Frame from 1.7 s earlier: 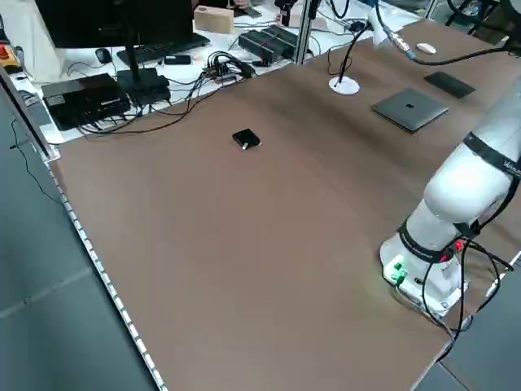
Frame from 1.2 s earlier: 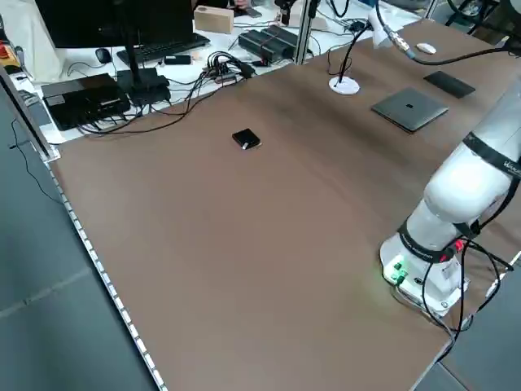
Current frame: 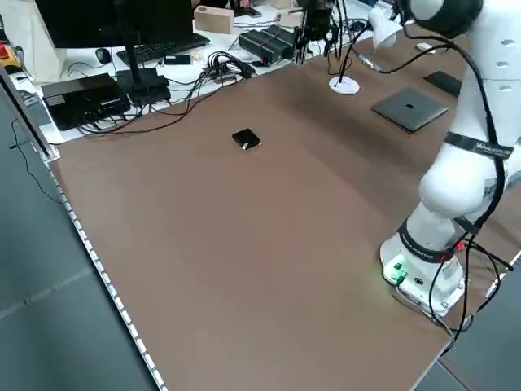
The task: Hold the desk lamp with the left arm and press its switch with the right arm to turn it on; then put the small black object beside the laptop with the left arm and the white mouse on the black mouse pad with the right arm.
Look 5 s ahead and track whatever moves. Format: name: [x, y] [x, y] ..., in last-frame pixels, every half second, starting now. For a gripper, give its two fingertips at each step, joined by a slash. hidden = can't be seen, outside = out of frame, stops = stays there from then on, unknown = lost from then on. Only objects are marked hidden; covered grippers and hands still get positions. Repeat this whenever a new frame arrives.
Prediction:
left gripper: [296, 61]/[326, 55] [307, 70]/[334, 63] [318, 78]/[342, 71] [325, 81]/[347, 73] [331, 82]/[352, 74] [335, 82]/[356, 75] [336, 83]/[355, 76] [337, 85]/[353, 79] stops
right gripper: outside outside outside outside outside [351, 68]/[354, 69] [349, 72]/[352, 73] [348, 74]/[351, 74] [347, 75]/[350, 76] stops

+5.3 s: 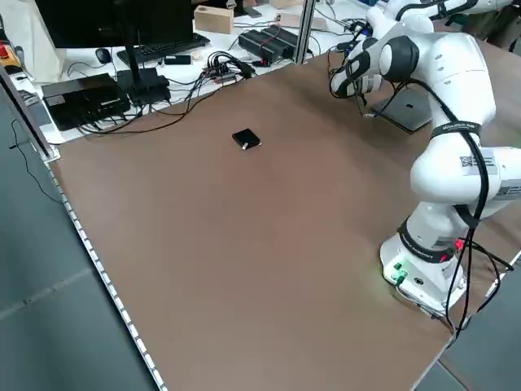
left gripper: [339, 88]/[353, 81] [339, 88]/[353, 81] [339, 88]/[353, 81] [339, 88]/[353, 81] [339, 88]/[353, 81] [339, 88]/[353, 81] [338, 88]/[353, 81] [334, 87]/[354, 80] [325, 86]/[347, 79] [308, 83]/[330, 76] [292, 80]/[314, 74]
right gripper: [347, 80]/[350, 81] [347, 80]/[350, 81] [347, 81]/[350, 81] [347, 80]/[350, 81] [347, 79]/[351, 80] [348, 78]/[351, 78] [350, 74]/[353, 75] [358, 61]/[361, 62] [363, 54]/[366, 55] outside outside

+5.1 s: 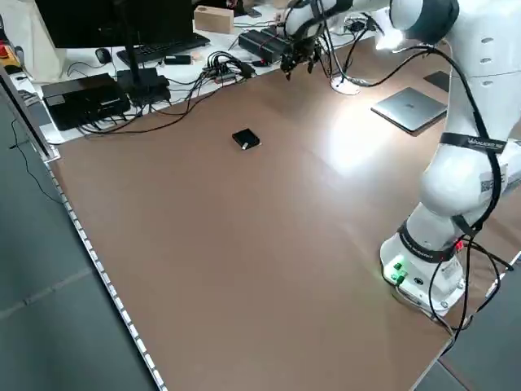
small black box: [246, 139] [246, 139] [246, 139] [246, 139] [246, 139] [246, 139] [254, 138] [293, 131] [332, 124] [364, 119] [366, 122]
left gripper: [288, 80]/[310, 73] [269, 100]/[291, 93] [249, 119]/[271, 112] [234, 136]/[256, 129] [236, 140]/[256, 132] [237, 143]/[255, 135] [246, 142]/[262, 135] [286, 134]/[301, 128] [325, 127]/[339, 121] [356, 120]/[369, 115] [355, 120]/[369, 114]
right gripper: outside outside outside [420, 47]/[434, 40] [421, 49]/[432, 43] [422, 51]/[430, 45] [424, 52]/[432, 46] [433, 62]/[440, 55] [441, 71]/[448, 65] [448, 79]/[455, 72] outside

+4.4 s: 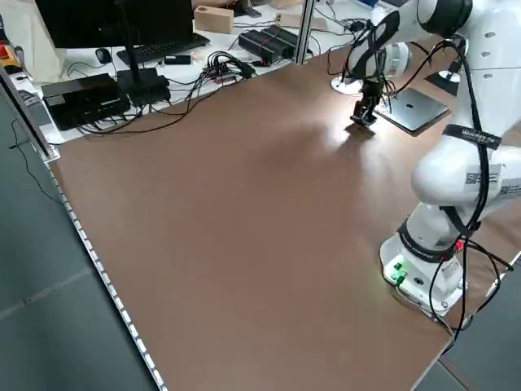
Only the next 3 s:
left gripper: [357, 121]/[370, 116] [355, 120]/[369, 114] [353, 119]/[368, 113] [352, 119]/[367, 112] [324, 81]/[343, 75] [295, 43]/[320, 38] [293, 23]/[320, 18]

